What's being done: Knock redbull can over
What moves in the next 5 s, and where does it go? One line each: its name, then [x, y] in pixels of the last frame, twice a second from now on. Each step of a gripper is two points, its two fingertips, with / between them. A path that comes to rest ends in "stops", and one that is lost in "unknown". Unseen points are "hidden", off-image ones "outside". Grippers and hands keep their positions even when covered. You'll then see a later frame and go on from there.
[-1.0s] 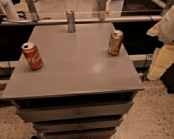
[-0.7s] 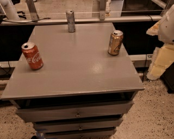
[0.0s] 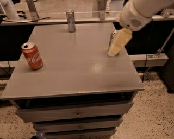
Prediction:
silver Red Bull can: [71, 21] [71, 21] [71, 21] [71, 21] [71, 21] [71, 21] [71, 21] [72, 21] [73, 20] [71, 21] [67, 28]
robot gripper: [111, 54]/[116, 18] [93, 42]/[99, 11] [84, 39]/[93, 13] [78, 38]/[89, 17] [70, 33]/[82, 16] [62, 28]/[75, 15] [60, 21]/[71, 13] [64, 18]/[70, 13] [65, 16]/[69, 12] [62, 18]/[66, 13] [59, 27]/[61, 21]

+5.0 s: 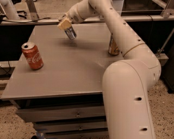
silver Red Bull can: [67, 28] [72, 33] [75, 36] [76, 39] [77, 40] [77, 41] [77, 42] stops
robot gripper: [59, 27]/[61, 21] [62, 34]/[63, 27] [64, 37]/[64, 30] [65, 43]/[66, 35] [66, 45]/[66, 37] [68, 47]/[67, 35] [71, 49]/[68, 33] [74, 50]/[72, 30] [81, 45]/[80, 24] [94, 42]/[99, 17] [97, 40]/[105, 14]

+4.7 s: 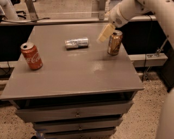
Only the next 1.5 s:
robot gripper: [99, 41]/[105, 15] [97, 40]/[104, 14] [95, 39]/[103, 12] [93, 38]/[103, 11]

